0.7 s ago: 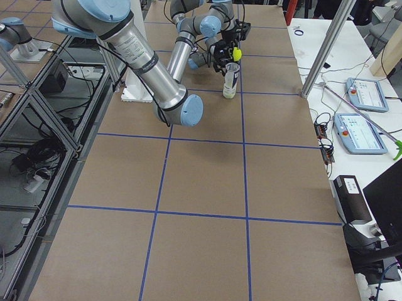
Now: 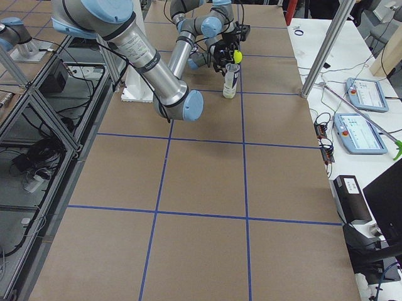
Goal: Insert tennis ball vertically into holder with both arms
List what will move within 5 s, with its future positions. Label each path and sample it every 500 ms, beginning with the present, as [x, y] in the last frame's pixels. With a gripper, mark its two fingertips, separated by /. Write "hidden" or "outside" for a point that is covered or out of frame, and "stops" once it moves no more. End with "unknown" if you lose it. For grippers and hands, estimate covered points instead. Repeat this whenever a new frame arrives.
yellow tennis ball: [237, 56] [233, 72] [231, 83] stops
robot's left gripper: [237, 73]/[224, 77] [237, 73]/[224, 77] [237, 73]/[224, 77] [237, 73]/[224, 76] [237, 72]/[224, 75] [237, 67]/[224, 71] [244, 59]/[231, 62] [256, 50]/[243, 54] [269, 31]/[257, 35] [278, 5]/[268, 9] outside
robot's right gripper: [237, 56]/[233, 64] [237, 53]/[232, 64] [237, 52]/[232, 63] [240, 53]/[236, 64] [250, 67]/[248, 79] [261, 83]/[260, 96] [272, 106]/[275, 120] [270, 145]/[275, 163] [253, 176]/[257, 197] [240, 191]/[243, 214] [240, 192]/[243, 215]

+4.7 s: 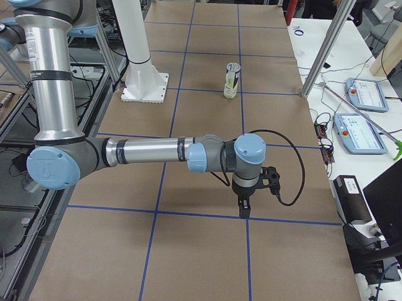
robot's left gripper: outside/[269, 0] outside outside outside outside/[234, 4] outside/[219, 6] outside/[217, 3] outside/[219, 3] stops

